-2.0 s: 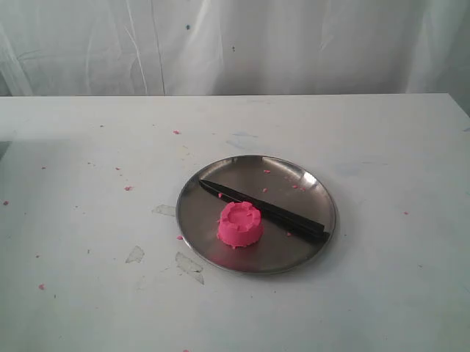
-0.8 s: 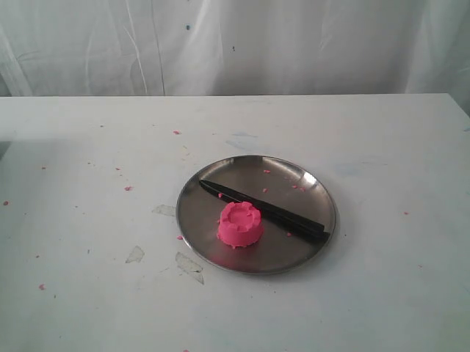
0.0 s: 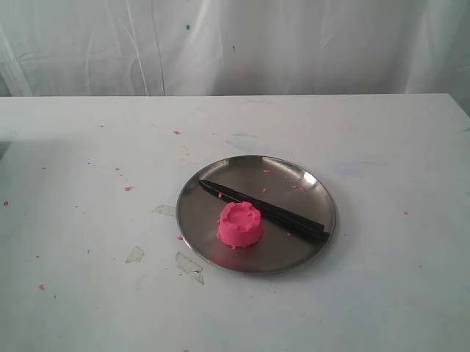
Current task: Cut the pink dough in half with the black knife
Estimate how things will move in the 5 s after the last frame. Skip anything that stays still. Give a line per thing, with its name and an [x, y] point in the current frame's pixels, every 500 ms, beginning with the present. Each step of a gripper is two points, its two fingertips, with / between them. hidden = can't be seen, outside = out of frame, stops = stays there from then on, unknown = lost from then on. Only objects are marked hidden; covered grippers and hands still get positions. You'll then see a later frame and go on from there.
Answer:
black knife: [266, 210] [266, 210] [266, 210] [266, 210] [266, 210] [266, 210] [266, 210] [268, 207] [273, 198] [286, 211] [306, 236]
robot's right gripper: outside outside outside [398, 209]/[398, 209] [333, 208]/[333, 208] [294, 221]/[314, 207] [292, 227]/[312, 213] [297, 230]/[309, 222] [297, 232]/[309, 224] [311, 241]/[323, 232] [335, 274]/[349, 265]

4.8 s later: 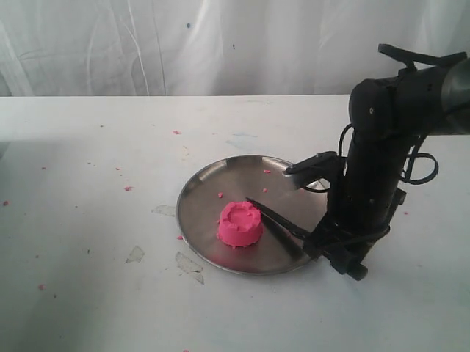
robot's right gripper: [334, 271]/[348, 262] [332, 269]/[346, 261] [333, 272]/[347, 264] [328, 271]/[347, 259] [319, 212]/[338, 202] [428, 201]/[429, 201] [382, 247]/[382, 247] [343, 253]/[358, 265] [329, 252]/[342, 267] [316, 255]/[328, 269] [308, 260]/[320, 273]

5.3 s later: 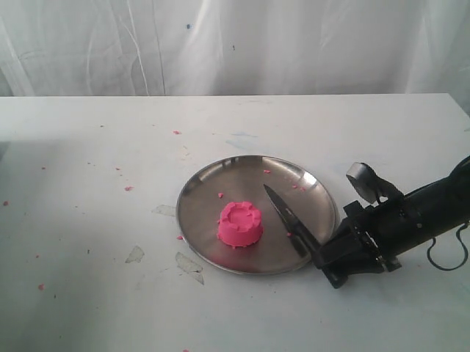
black knife: [303, 235] [303, 235] [299, 237] [303, 232] [302, 199] [286, 145] [290, 170] [289, 169] [290, 167] [291, 184] [283, 213]
robot's left gripper: outside outside outside outside outside outside outside outside outside [24, 139]/[27, 139] [187, 182]/[188, 184]
robot's right gripper: [309, 261]/[320, 272] [310, 265]/[319, 274] [311, 268]/[318, 274] [314, 262]/[321, 268] [312, 230]/[318, 235] [304, 191]/[315, 189] [311, 211]/[323, 208] [310, 210]/[322, 208] [309, 202]/[321, 199] [312, 213]/[323, 211] [307, 255]/[318, 250]

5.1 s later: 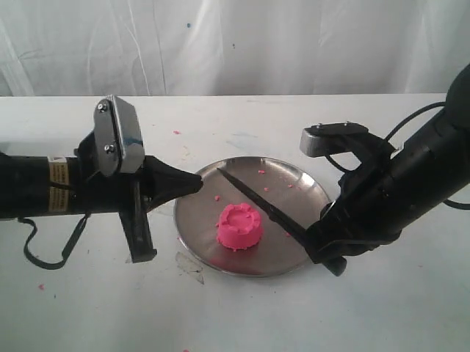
black knife: [281, 219] [282, 228] [282, 236] [277, 241] [267, 238] stops
robot's left gripper: [199, 184]/[200, 187] [214, 150]/[215, 152] [217, 161]/[218, 163] [218, 141]/[220, 143] [221, 142]/[223, 143] [222, 155]/[224, 157] [225, 162]/[226, 164] [224, 159]/[225, 160] [228, 167]/[230, 168] [228, 178]/[230, 179] [227, 193]/[228, 194]
robot's right gripper: [308, 256]/[319, 250] [302, 269]/[314, 266] [305, 267]/[317, 264] [302, 278]/[313, 274] [292, 275]/[303, 270] [292, 276]/[303, 271] [293, 280]/[304, 275] stops

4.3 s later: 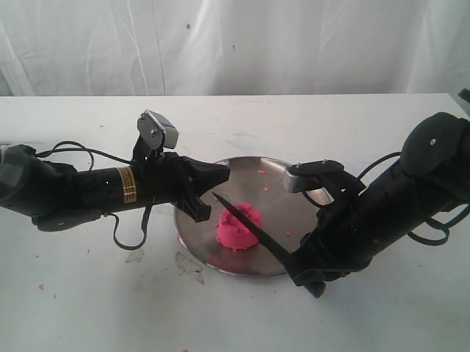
robot's left gripper: [229, 173]/[230, 174] [227, 192]/[229, 193] [227, 193]/[228, 194] [225, 195]/[226, 196] [222, 198]/[223, 199] [221, 198]/[223, 199] [223, 151]/[224, 152] [223, 156]/[225, 157] [237, 180]/[239, 181] [234, 193]/[235, 194] [231, 195]/[232, 196]

